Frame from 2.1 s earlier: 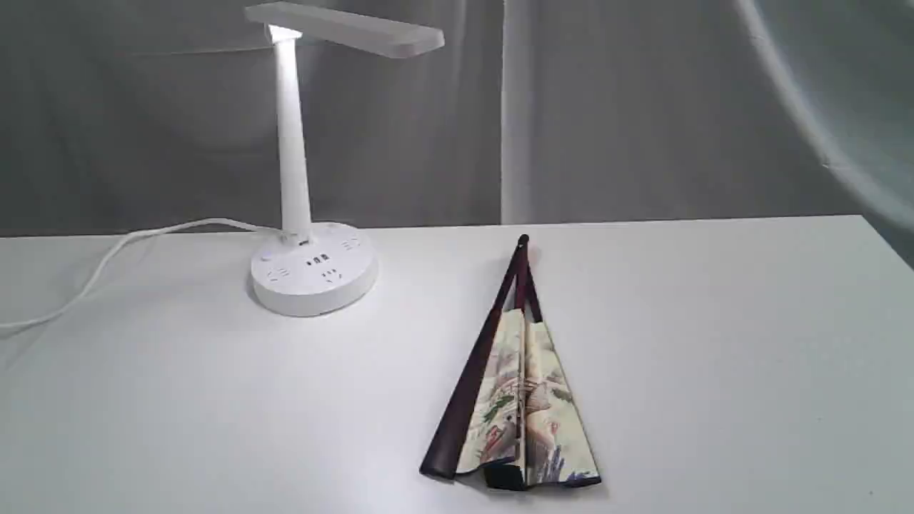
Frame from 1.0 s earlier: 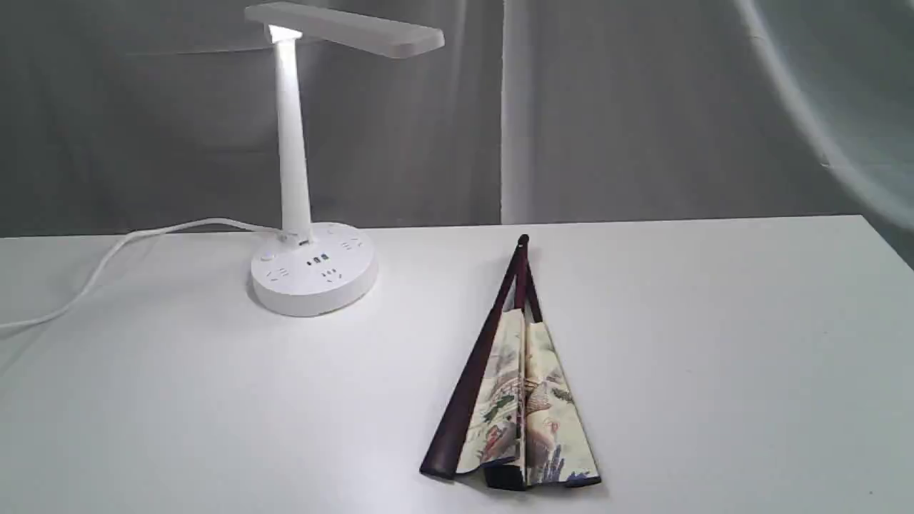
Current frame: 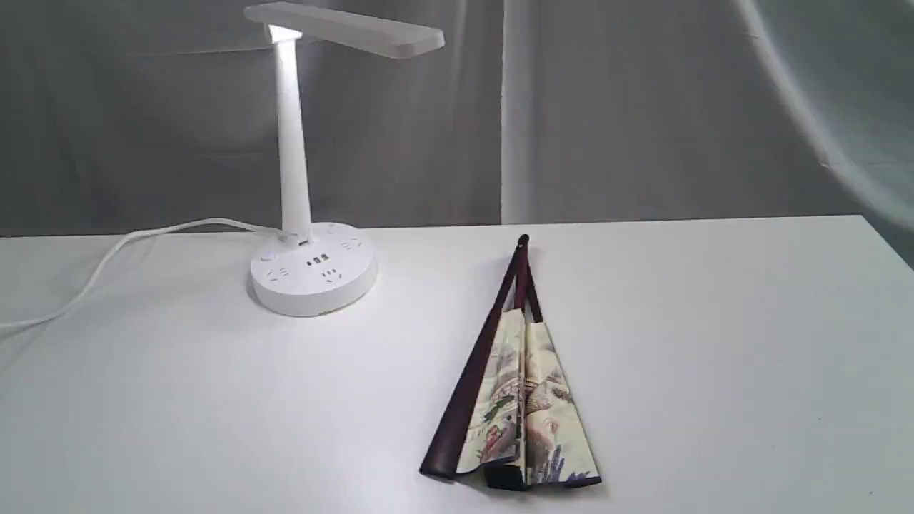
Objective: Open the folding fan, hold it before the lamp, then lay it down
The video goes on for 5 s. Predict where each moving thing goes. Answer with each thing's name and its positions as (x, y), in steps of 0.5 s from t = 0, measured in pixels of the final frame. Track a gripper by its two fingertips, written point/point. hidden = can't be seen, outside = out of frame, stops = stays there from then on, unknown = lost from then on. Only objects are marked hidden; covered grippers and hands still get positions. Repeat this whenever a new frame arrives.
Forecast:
robot's left gripper: outside outside outside outside (60, 404)/(60, 404) (167, 413)/(167, 413) (300, 370)/(302, 371) (354, 331)/(382, 338) (434, 344)/(483, 364) (430, 325)/(480, 337) (470, 381)/(520, 397)
robot's right gripper: outside outside outside (893, 373)/outside (892, 378)/outside stops

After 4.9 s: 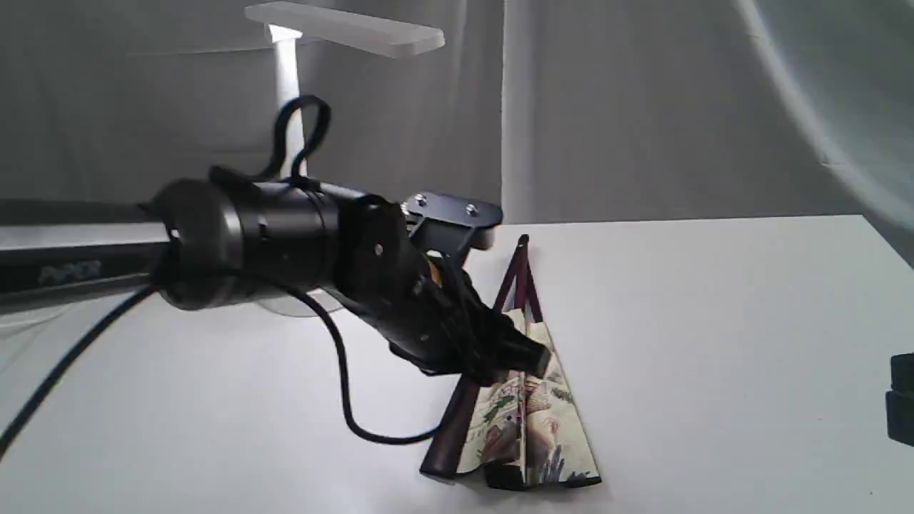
painted folding fan: (514, 395) (514, 395) (514, 395) (510, 383) (506, 370) (500, 364) (540, 428) (563, 425) (548, 371) (538, 362) (538, 348)
robot's left gripper: (464, 361)/(514, 378) (477, 396)/(543, 417) (488, 405)/(548, 427) (496, 410)/(521, 423) (491, 368)/(511, 389) (477, 338)/(488, 366) (506, 374)/(503, 409) (524, 364)/(515, 401) (497, 318)/(489, 353) (484, 312)/(475, 346) (485, 292)/(476, 326)
robot's right gripper: (893, 381)/outside (893, 381)/outside (893, 381)/outside (893, 381)/outside (890, 381)/outside (801, 379)/(862, 386) (701, 328)/(746, 333) (617, 330)/(647, 337) (572, 302)/(594, 315) (554, 289)/(574, 304) (553, 287)/(572, 300)

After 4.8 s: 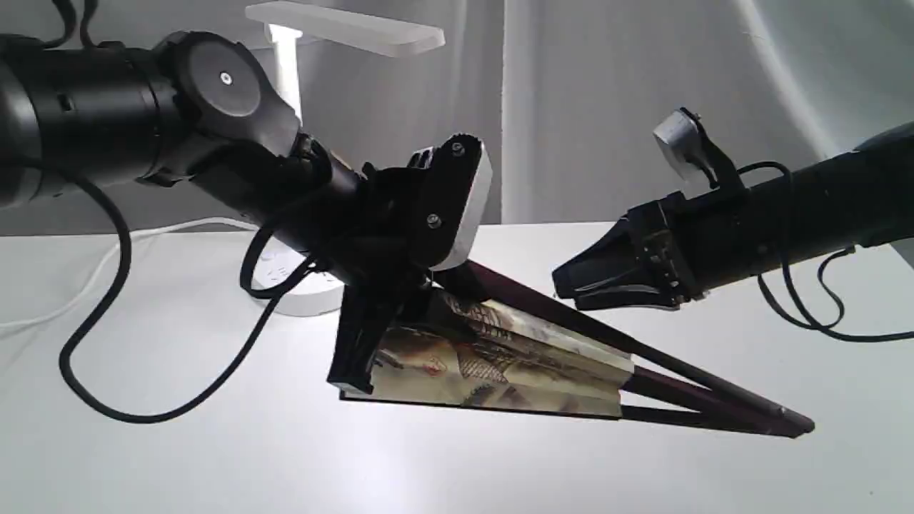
painted folding fan: (531, 357) (548, 336) (560, 340) (574, 347) (582, 344) (602, 328) (621, 323) (631, 337) (641, 351) (634, 325) (617, 280)
robot's left gripper: (483, 301)/(474, 335) (499, 284)/(492, 318) (490, 286)/(482, 319) (504, 263)/(494, 328) (497, 223)/(521, 309) (448, 276)/(449, 277) (339, 287)/(339, 287) (311, 365)/(311, 366) (275, 289)/(276, 289) (260, 232)/(260, 232) (342, 252)/(342, 252)
robot's right gripper: (553, 287)/(572, 300) (543, 291)/(562, 302) (547, 298)/(550, 300) (550, 297)/(553, 298) (550, 279)/(553, 280) (598, 271)/(600, 274) (623, 246)/(626, 249) (635, 278)/(639, 281) (632, 285)/(636, 288) (630, 266)/(634, 269) (617, 213)/(621, 217)

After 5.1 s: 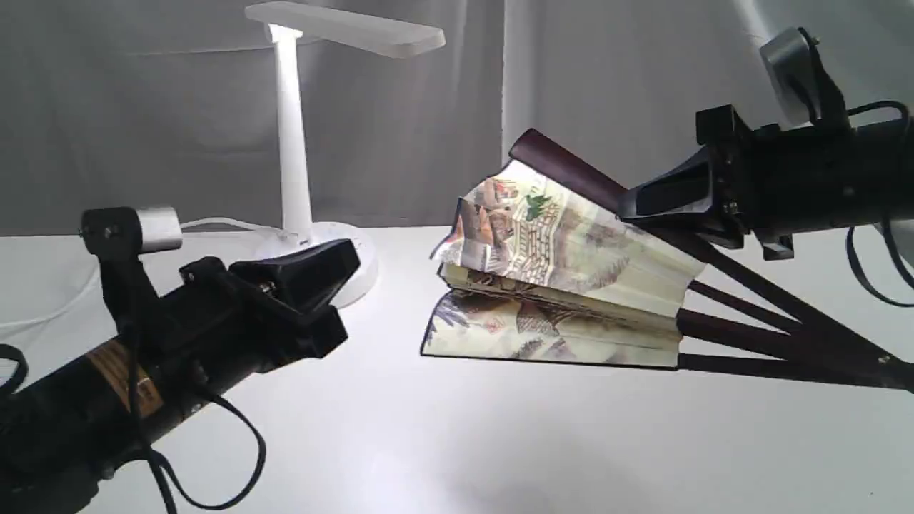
painted folding fan: (614, 274) (606, 240) (603, 231) (602, 236) (601, 242) (603, 248) (621, 262) (639, 270) (659, 277) (652, 273) (638, 258)
robot's left gripper: (360, 258)/(361, 258) (382, 339)/(396, 322) (413, 338)/(424, 286) (452, 282)/(447, 225) (466, 269)/(464, 241) (465, 249)/(465, 246) (483, 268)/(483, 266) (496, 277)/(495, 275) (520, 269)/(520, 267) (515, 272)/(514, 270) (481, 262)/(481, 260)
robot's right gripper: (617, 212)/(621, 216) (616, 175)/(619, 180) (614, 167)/(617, 172) (618, 159)/(621, 164) (610, 182)/(613, 187) (610, 187)/(612, 192) (605, 177)/(617, 201) (609, 182)/(623, 205) (615, 201)/(620, 209) (628, 200)/(632, 205) (658, 166)/(662, 172)

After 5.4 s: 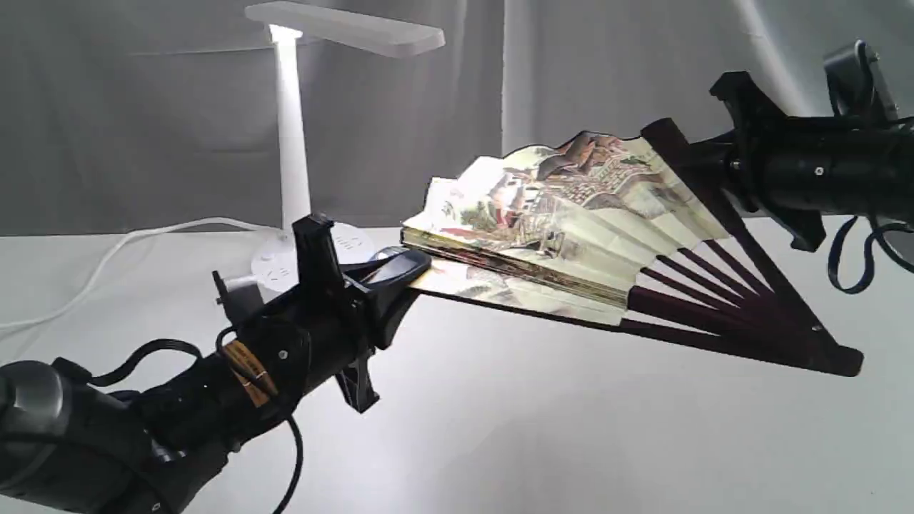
painted folding fan: (626, 246) (639, 236) (652, 227) (656, 219) (647, 211) (631, 197) (610, 182) (588, 166) (563, 152) (514, 150) (449, 151)
robot's left gripper: (429, 266)/(428, 264) (428, 274)/(428, 272) (423, 283)/(422, 281) (397, 273)/(396, 271) (394, 273)/(394, 271) (384, 250)/(383, 248) (361, 210)/(360, 208) (322, 217)/(322, 215) (293, 232)/(292, 229) (236, 250)/(235, 248) (142, 260)/(141, 258)
robot's right gripper: (681, 159)/(685, 165) (777, 143)/(779, 150) (842, 140)/(844, 147) (911, 141)/(913, 149) outside outside outside outside outside (870, 60)/(871, 70) (798, 48)/(798, 57)

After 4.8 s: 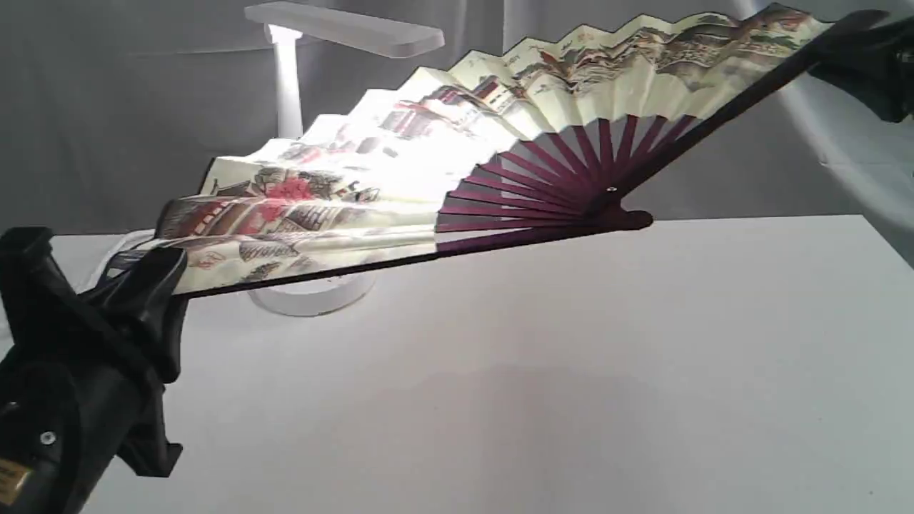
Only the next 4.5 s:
painted folding fan: (474, 157) (430, 143) (417, 131) (417, 133) (419, 142) (419, 145) (420, 147) (424, 152) (445, 181) (484, 212)
robot's left gripper: (177, 262)/(176, 260) (100, 239)/(98, 236) (93, 238)/(91, 235) (92, 238)/(90, 236) (95, 241)/(93, 238) (96, 241)/(94, 239) (96, 241)/(94, 239) (97, 242)/(95, 240) (133, 279)/(132, 276) (191, 292)/(189, 290)
robot's right gripper: (812, 53)/(813, 62) (792, 26)/(792, 35) (791, 25)/(790, 34) (790, 31)/(790, 40) (789, 54)/(790, 63) (789, 56)/(790, 64) (789, 56)/(790, 64) (790, 57)/(791, 65) (793, 83)/(795, 91) (799, 117)/(801, 125)

